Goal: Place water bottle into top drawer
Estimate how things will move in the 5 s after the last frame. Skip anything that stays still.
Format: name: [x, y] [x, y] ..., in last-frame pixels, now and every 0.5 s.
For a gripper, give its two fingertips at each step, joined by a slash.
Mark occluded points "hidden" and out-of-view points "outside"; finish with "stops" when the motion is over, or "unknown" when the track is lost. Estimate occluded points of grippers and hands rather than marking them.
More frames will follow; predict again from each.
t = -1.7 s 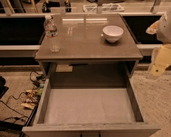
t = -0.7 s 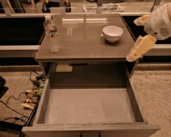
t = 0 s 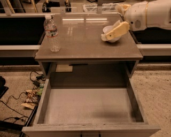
clear plastic water bottle: [52, 34] [52, 34] [52, 34] [52, 34] [52, 34] [52, 34] [52, 34] [52, 34] [50, 33] [49, 34] [48, 34]
robot gripper: [103, 38]/[116, 7] [101, 38]/[115, 8] [93, 39]/[106, 12] [81, 40]/[95, 18] [71, 40]/[85, 20] [63, 39]/[77, 21] [56, 39]/[70, 22] [49, 38]/[62, 24] [41, 35]/[50, 26] [40, 34]/[48, 27] [40, 34]/[48, 27]

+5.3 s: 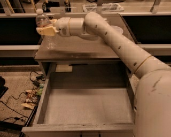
clear plastic water bottle: [46, 29] [41, 26] [30, 35] [57, 71] [83, 86] [87, 82] [84, 75] [81, 78] [78, 80] [78, 82] [78, 84]
robot gripper: [37, 29]/[45, 22] [30, 27]/[40, 18] [16, 37]/[30, 24] [45, 74]/[56, 61] [75, 88]/[83, 78] [79, 83]/[87, 74] [78, 77]/[85, 68] [74, 79]/[82, 70] [71, 81]/[79, 72] [71, 82]/[79, 74] [71, 84]/[79, 76]

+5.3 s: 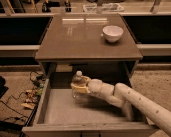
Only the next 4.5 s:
robot gripper: [71, 85]/[79, 77] [71, 86]/[79, 78] [71, 86]/[79, 78] [71, 92]/[80, 75] [71, 98]/[82, 72] [74, 98]/[85, 72] [83, 101]/[90, 73] [96, 88]/[104, 56] [108, 75]/[118, 39] [117, 67]/[127, 28]

